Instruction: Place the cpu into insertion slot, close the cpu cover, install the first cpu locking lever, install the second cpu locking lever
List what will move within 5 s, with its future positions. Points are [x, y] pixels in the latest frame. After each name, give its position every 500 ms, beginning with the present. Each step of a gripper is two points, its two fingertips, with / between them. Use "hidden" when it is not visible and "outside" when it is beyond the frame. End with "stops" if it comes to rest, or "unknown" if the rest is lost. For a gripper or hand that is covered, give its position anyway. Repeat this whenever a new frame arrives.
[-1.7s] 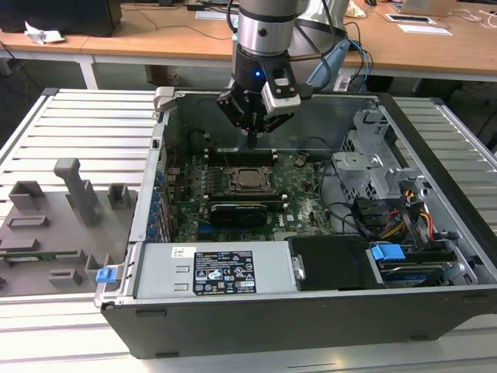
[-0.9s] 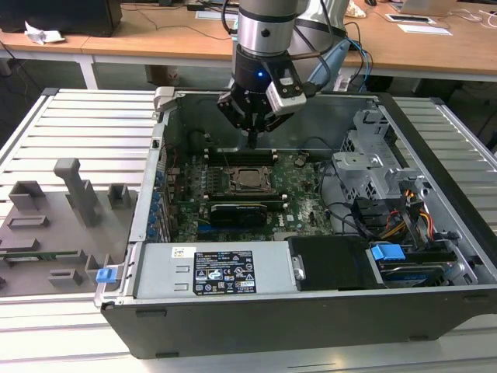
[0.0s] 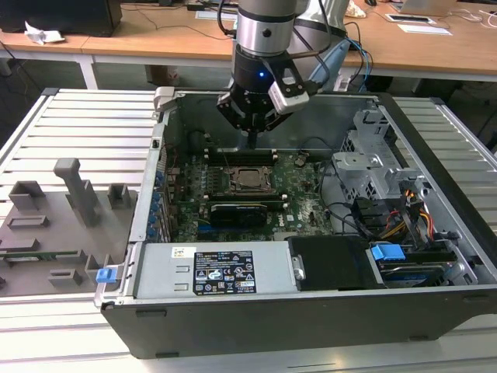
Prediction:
gripper: [251, 149]/[251, 149] [249, 149]/[249, 149] [243, 150]/[243, 150] [236, 153]/[235, 153] [228, 154]/[227, 155] [219, 155]/[218, 155] [216, 155]/[216, 155] [215, 155]/[215, 155] [213, 154]/[213, 154] stops

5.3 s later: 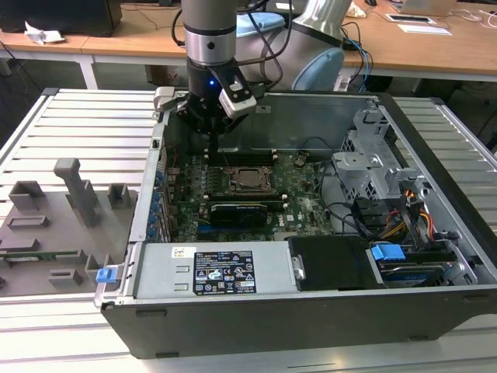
first metal cpu locking lever: [225, 159] [227, 158] [236, 159] [245, 160] stops
gripper: [214, 151]/[214, 151] [220, 151]/[220, 151] [228, 151]/[228, 151] [241, 152]/[241, 152] [243, 151]/[243, 151] [243, 152]/[243, 152] [245, 153]/[245, 153] [247, 155]/[247, 155] [248, 156]/[248, 156] stops

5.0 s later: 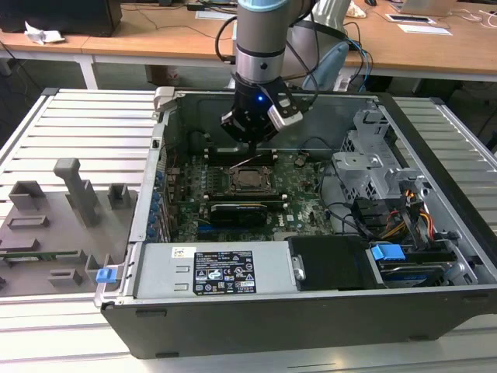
gripper: [251, 157]/[251, 157] [255, 160]/[255, 160] [256, 161]/[255, 161] [256, 164]/[256, 164] [256, 165]/[256, 165] [256, 166]/[256, 166] [256, 167]/[256, 167] [256, 167]/[256, 167] [256, 167]/[256, 167] stops

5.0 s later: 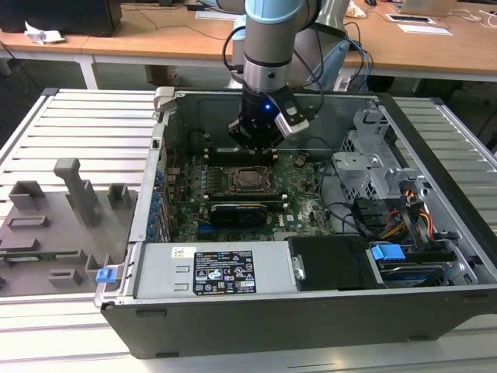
gripper: [257, 163]/[257, 163] [257, 164]/[257, 164] [257, 164]/[257, 164] [257, 165]/[257, 165] [257, 166]/[257, 166] [257, 166]/[257, 166] [258, 158]/[258, 158] [259, 153]/[259, 153] [260, 155]/[259, 155] [260, 159]/[260, 159] [261, 164]/[261, 164]

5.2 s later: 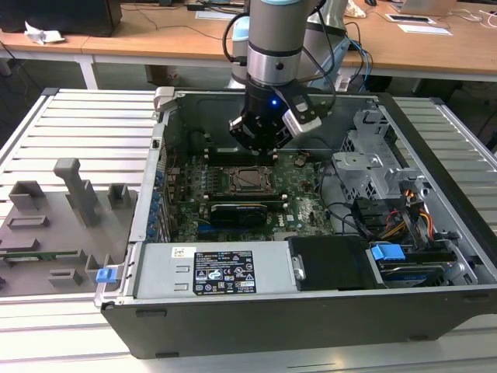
gripper: [261, 166]/[261, 166] [261, 168]/[261, 168] [261, 173]/[261, 173] [261, 178]/[261, 178] [262, 182]/[261, 182] [260, 185]/[259, 185] [253, 185]/[253, 185] [246, 186]/[246, 186] [242, 188]/[242, 188] [241, 190]/[241, 190] [238, 192]/[238, 192]

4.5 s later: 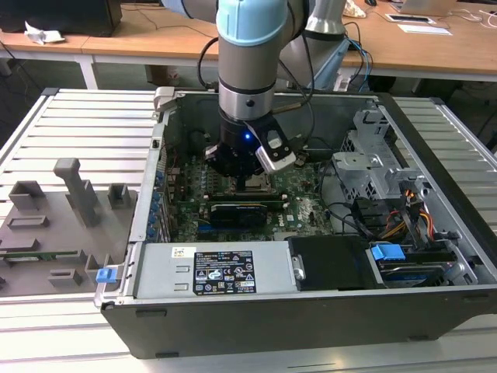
gripper: [241, 190]/[241, 190] [238, 192]/[238, 192] [236, 191]/[235, 191] [235, 193]/[235, 193] [234, 193]/[234, 193] [233, 194]/[232, 194] [232, 194]/[232, 194] [231, 195]/[231, 195] stops

